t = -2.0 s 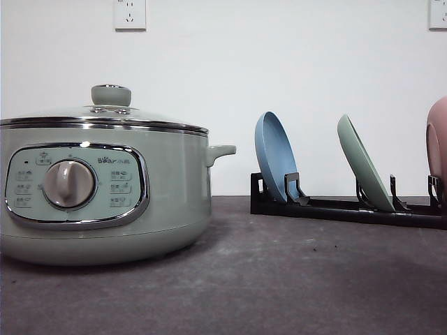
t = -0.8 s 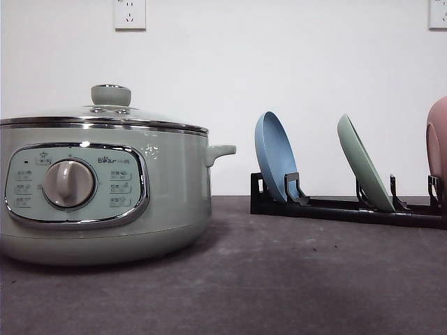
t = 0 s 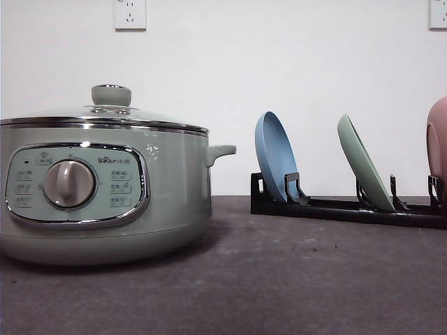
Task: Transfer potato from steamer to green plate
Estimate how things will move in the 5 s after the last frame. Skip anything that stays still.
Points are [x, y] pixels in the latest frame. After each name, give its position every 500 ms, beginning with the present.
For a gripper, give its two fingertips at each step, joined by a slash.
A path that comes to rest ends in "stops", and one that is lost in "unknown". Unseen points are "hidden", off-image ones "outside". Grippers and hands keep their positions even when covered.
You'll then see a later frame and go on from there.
green plate: [365, 163] [365, 163] [365, 163] [365, 163] [365, 163] [365, 163] [364, 160] [364, 95] [377, 48] [373, 99] [362, 178]
robot's right gripper: outside outside outside [357, 9]/[392, 25] [324, 87]/[350, 99] [327, 127]/[336, 130] [333, 128]/[333, 129] [330, 51]/[330, 51] outside [311, 34]/[311, 34] [301, 188]/[301, 188]

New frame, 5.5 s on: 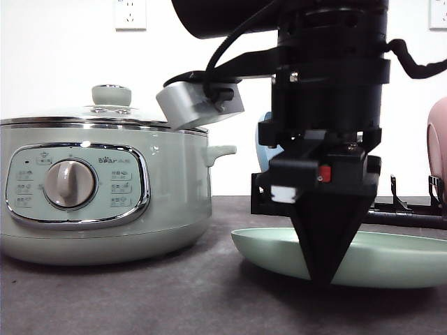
green plate: [351, 258] [351, 269] [351, 274] stops
robot's left gripper: outside outside outside outside outside outside [107, 47]/[141, 28] [126, 113]/[159, 103] [126, 122]/[151, 116] [136, 121]/[139, 120] [137, 119]/[137, 119]
robot's right gripper: [306, 289]/[308, 285] [300, 312]/[316, 284] [220, 27]/[246, 40] outside outside outside outside outside outside outside outside

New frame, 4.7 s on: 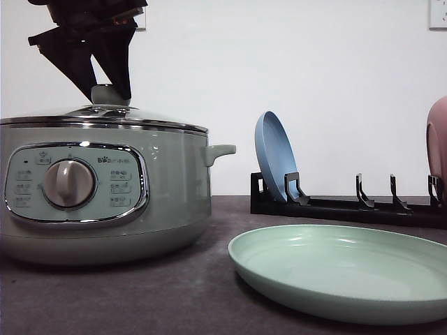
glass steamer lid: [105, 115] [97, 103] [49, 55] [0, 38] [0, 40] [0, 40] [0, 40] [0, 40] [0, 40] [0, 40] [0, 36]
brown potato: hidden hidden hidden hidden hidden hidden hidden hidden hidden [144, 60] [202, 40]
robot's left gripper: [137, 120]/[137, 120] [130, 103]/[130, 102] [46, 31]/[46, 31] outside outside outside outside outside outside outside outside
robot's right gripper: outside outside outside outside outside/[207, 22] [105, 80]/[136, 98] [92, 141]/[125, 149] [87, 171]/[122, 175] [92, 189]/[117, 191] [106, 160]/[118, 162] [169, 12]/[177, 16]

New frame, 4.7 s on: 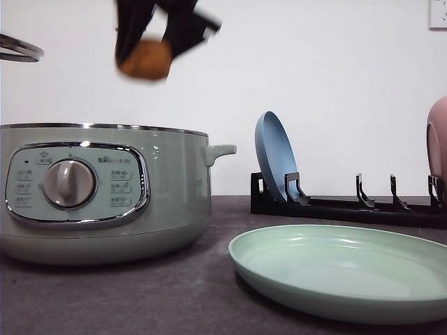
glass steamer lid: [0, 40] [0, 34] [0, 28] [4, 23] [15, 20] [36, 17] [64, 52] [93, 91] [100, 102] [102, 108] [101, 109]
brown potato: [144, 60] [241, 26] [318, 68] [345, 166] [347, 232] [345, 247] stops
robot's left gripper: outside outside outside [5, 13]/[6, 13] [22, 11]/[22, 11] [48, 5]/[49, 5] [99, 43]/[99, 43] [131, 87]/[131, 87] [132, 109]/[132, 109] [138, 108]/[139, 108] [134, 110]/[134, 110]
robot's right gripper: [117, 80]/[128, 83] [214, 1]/[221, 5] [293, 42]/[301, 46] [316, 171]/[326, 175] [313, 244]/[334, 250] [292, 243]/[356, 259] [285, 138]/[343, 160] [310, 80]/[366, 106] [314, 82]/[372, 108] stops

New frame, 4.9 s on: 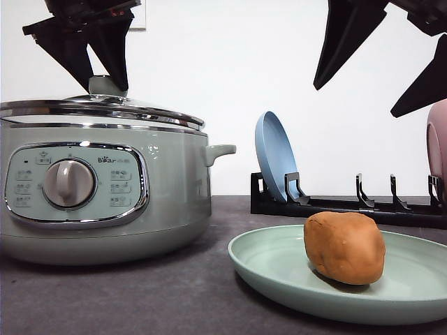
robot's left gripper: [135, 109]/[135, 109] [132, 111]/[133, 111] [137, 114]/[137, 114] [139, 120]/[139, 120] [123, 125]/[154, 119] [116, 54]/[145, 39] outside outside outside outside outside
robot's right gripper: [317, 83]/[375, 108] [317, 83]/[375, 108] [317, 83]/[375, 107] [317, 83]/[375, 107] [318, 85]/[376, 108] [313, 83]/[369, 109] [293, 66]/[345, 113] [324, 95]/[324, 95] stops

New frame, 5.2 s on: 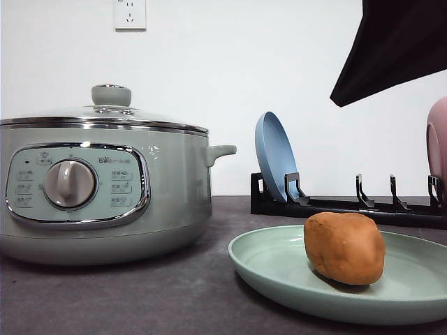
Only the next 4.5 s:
robot's right gripper: [324, 95]/[324, 95] [324, 95]/[324, 95] [324, 95]/[324, 95] [324, 95]/[324, 95] [324, 95]/[324, 95] [326, 94]/[326, 94] outside outside outside outside

